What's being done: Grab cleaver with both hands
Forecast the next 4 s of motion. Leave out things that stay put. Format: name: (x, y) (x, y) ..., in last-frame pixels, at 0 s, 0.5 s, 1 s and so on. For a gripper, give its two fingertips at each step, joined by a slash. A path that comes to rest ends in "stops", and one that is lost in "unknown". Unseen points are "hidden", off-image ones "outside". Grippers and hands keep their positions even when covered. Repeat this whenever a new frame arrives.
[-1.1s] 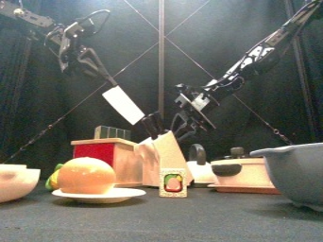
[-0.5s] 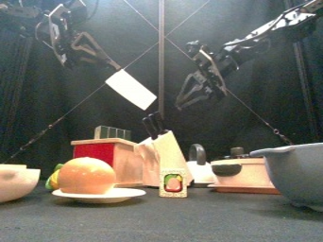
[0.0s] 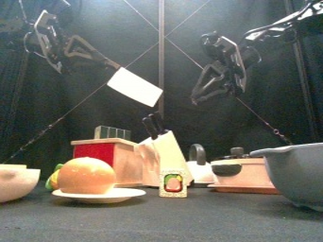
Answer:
white cleaver with black handle: (132, 85) (142, 89) (152, 92) (158, 91) (158, 93) (159, 90) stops
left gripper: (114, 64)/(112, 67) (121, 68)/(119, 71) (128, 71)/(125, 74) (132, 70)/(129, 73) (133, 72)/(130, 75) (133, 69)/(130, 73) stops
right gripper: (192, 98)/(195, 104) (199, 97)/(202, 103) (205, 94)/(209, 101) (209, 86)/(212, 93) (211, 85)/(214, 88) (202, 80)/(203, 85) (192, 76)/(192, 85) (187, 75)/(187, 87) (181, 88)/(185, 96)

